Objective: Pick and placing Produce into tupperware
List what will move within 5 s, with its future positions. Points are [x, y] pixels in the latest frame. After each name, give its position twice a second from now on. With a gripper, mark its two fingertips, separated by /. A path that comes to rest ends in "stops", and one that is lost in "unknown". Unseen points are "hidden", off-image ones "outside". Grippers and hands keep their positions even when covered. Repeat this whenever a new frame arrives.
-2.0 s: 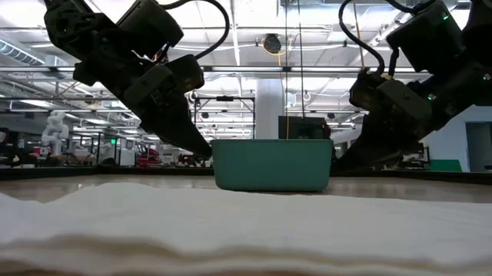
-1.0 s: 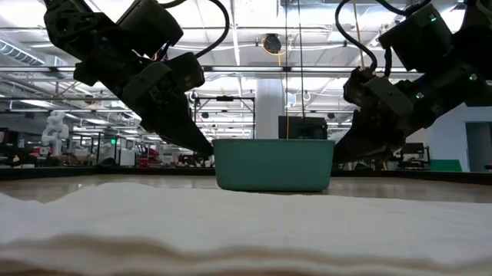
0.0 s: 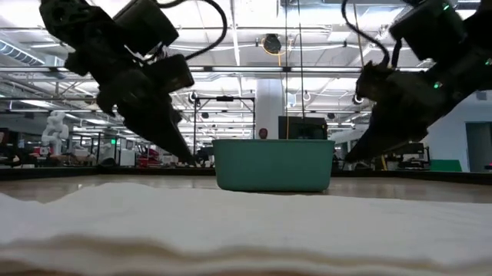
robot's left gripper: [194, 160]/[193, 160] [175, 93]/[174, 93] [151, 36]/[150, 35] [136, 18]/[135, 17] [116, 10]/[116, 9] [116, 17]/[116, 16] [123, 19]/[122, 18] [127, 47]/[126, 46] [128, 62]/[127, 61] stops
robot's right gripper: [346, 160]/[346, 160] [364, 94]/[364, 94] [370, 46]/[370, 46] [372, 33]/[372, 33] [384, 16]/[384, 16] [383, 36]/[383, 36] [387, 42]/[387, 42] [392, 46]/[392, 46] [390, 53]/[390, 53] [389, 62]/[389, 62] [389, 63]/[389, 63]

